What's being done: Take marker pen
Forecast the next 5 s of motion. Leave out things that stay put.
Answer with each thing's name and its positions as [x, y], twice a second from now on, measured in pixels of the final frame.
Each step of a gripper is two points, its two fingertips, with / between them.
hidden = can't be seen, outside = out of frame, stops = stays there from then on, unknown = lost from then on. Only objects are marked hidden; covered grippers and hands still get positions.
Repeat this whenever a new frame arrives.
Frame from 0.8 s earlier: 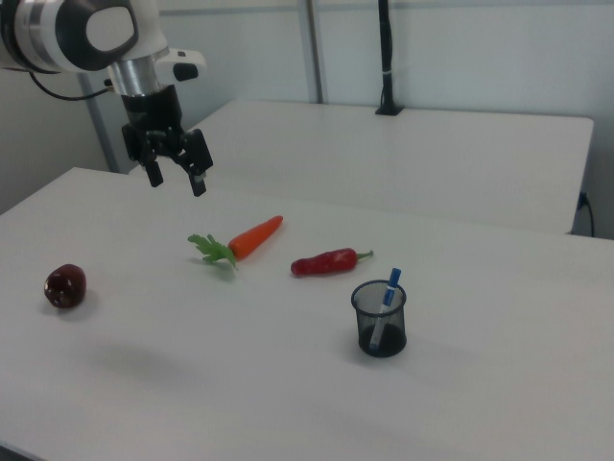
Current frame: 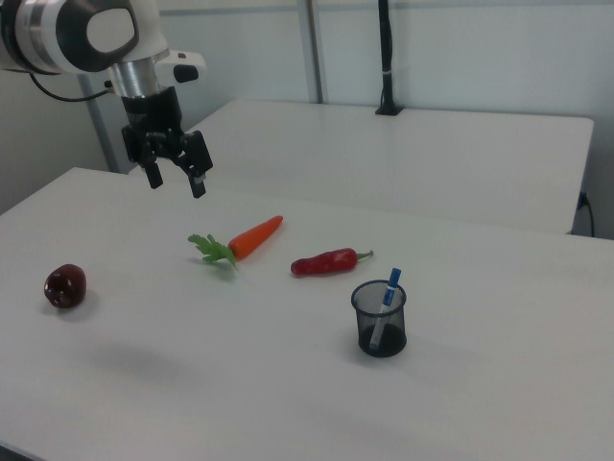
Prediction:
blue and white marker pen: [386, 308] [386, 308] [386, 308] [386, 308] [386, 308] [386, 308] [386, 309] [387, 309] [384, 289] [377, 252] [331, 242]
gripper: [201, 195]/[162, 187] [226, 204]/[186, 194] [302, 225]/[261, 212] [376, 252]/[334, 238] [403, 273]/[366, 262] [406, 282]/[385, 276] [403, 285]/[390, 281] [400, 284]/[392, 281] [404, 266]/[396, 264] [398, 211]/[391, 208] [354, 198]/[347, 196]

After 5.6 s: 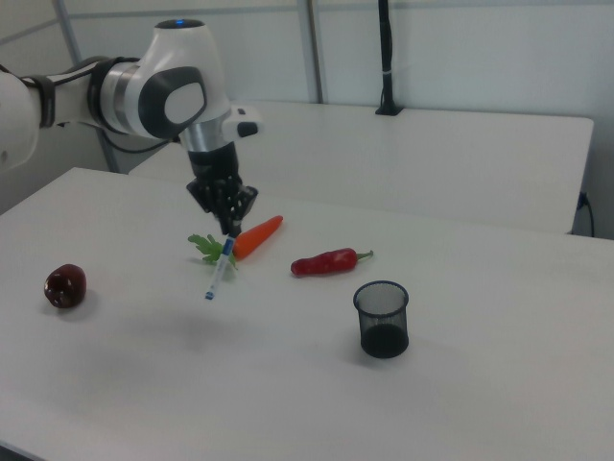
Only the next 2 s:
blue and white marker pen: [222, 263] [194, 302] [183, 320] [183, 324] [188, 326]
gripper: [238, 235]/[231, 233] [199, 279]/[192, 278] [203, 294]/[195, 292] [218, 280]/[184, 272] [212, 231]/[174, 225]

